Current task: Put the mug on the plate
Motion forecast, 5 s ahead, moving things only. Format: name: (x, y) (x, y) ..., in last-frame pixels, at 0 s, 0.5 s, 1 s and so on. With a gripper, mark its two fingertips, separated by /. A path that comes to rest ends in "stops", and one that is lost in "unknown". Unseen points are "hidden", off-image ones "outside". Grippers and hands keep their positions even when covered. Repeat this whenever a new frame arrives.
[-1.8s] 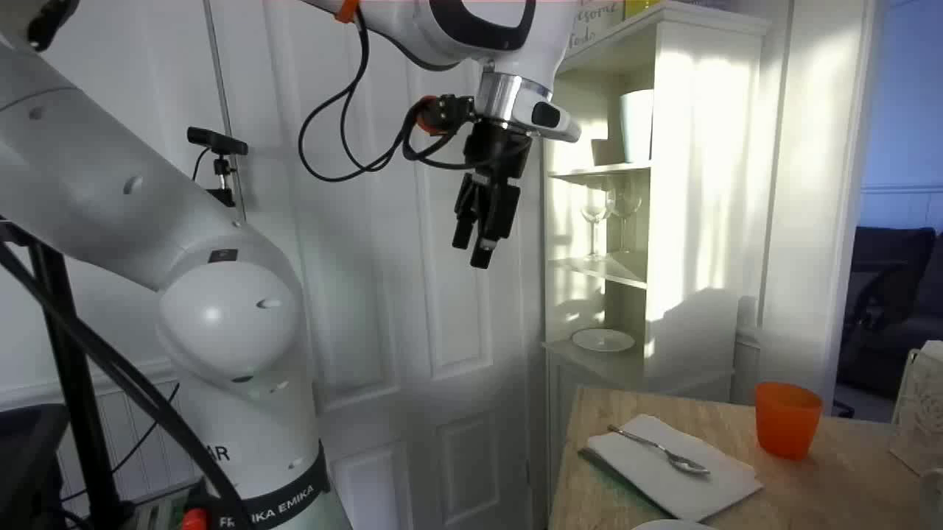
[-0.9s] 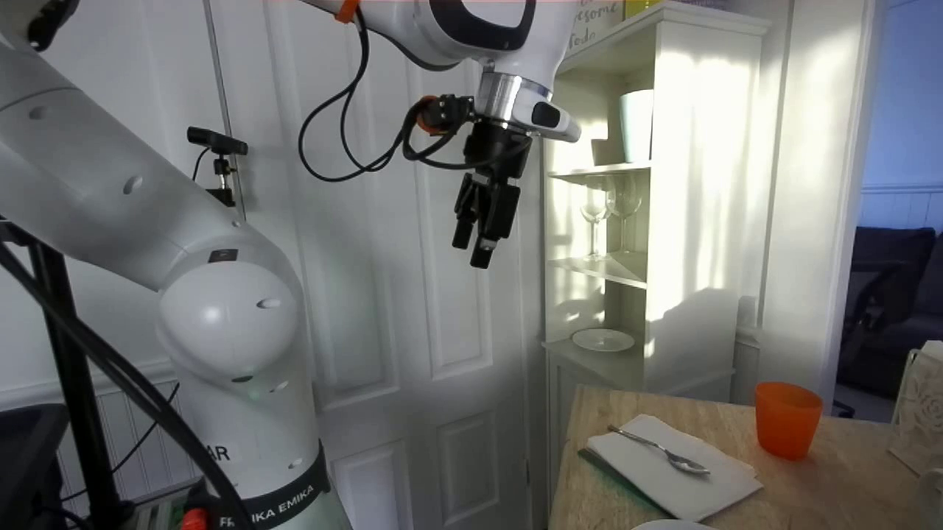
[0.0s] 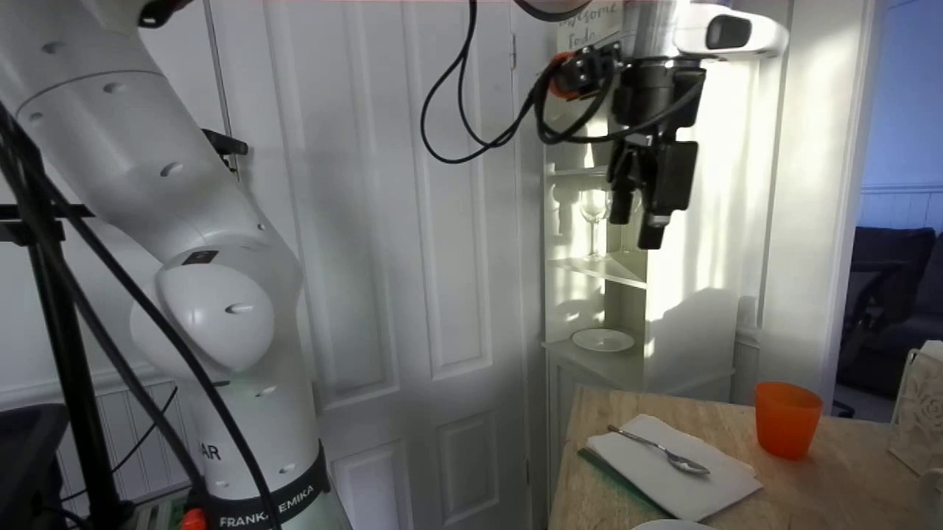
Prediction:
gripper: (646, 249)/(619, 227) (801, 283)/(758, 256) (896, 352)/(859, 316) outside outside outside outside outside outside outside outside

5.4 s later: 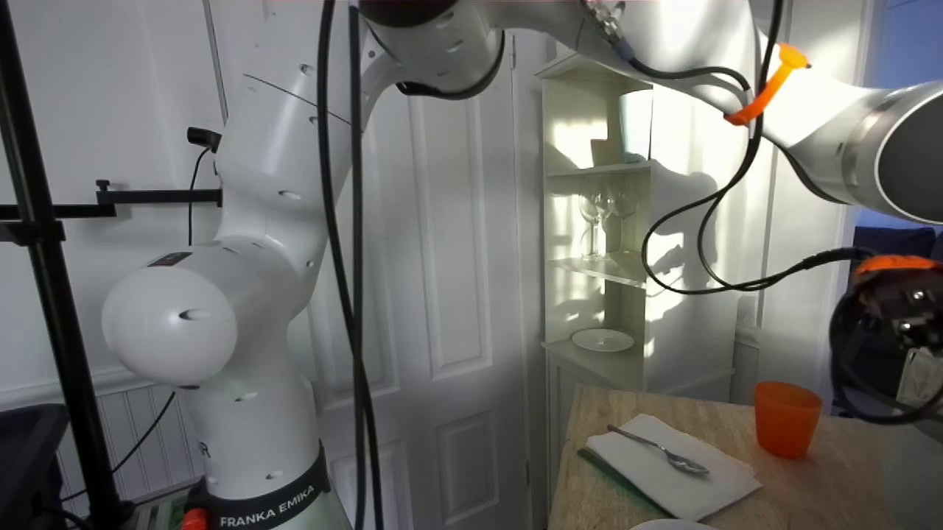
white mug: (928, 476) (857, 465) (815, 466) (783, 457) (769, 455) (749, 485) (731, 510) (728, 518) stops
gripper: outside (872, 490)/(870, 483) (811, 498)/(811, 491) (772, 469)/(773, 462) (764, 470)/(765, 463) (734, 521)/(736, 514) outside outside outside outside outside

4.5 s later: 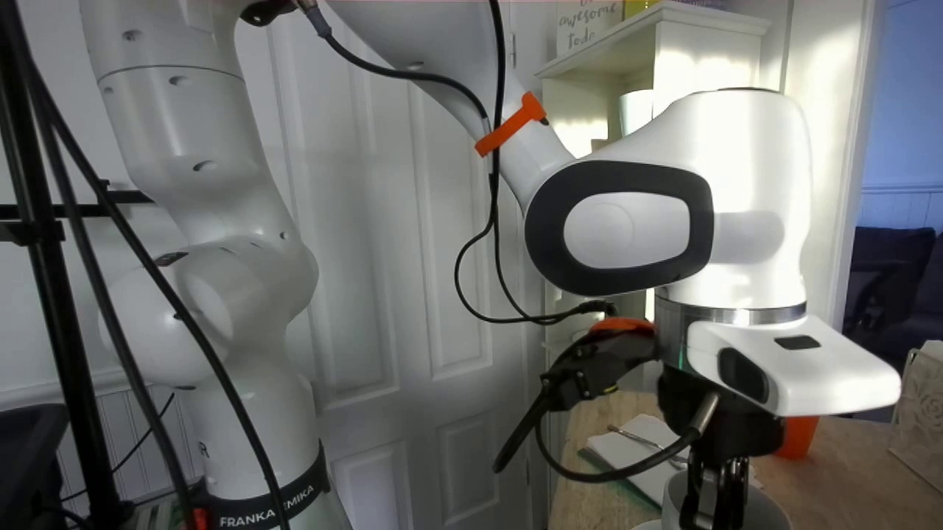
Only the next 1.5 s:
gripper: outside outside outside/(723, 494) (744, 494)/(690, 422)

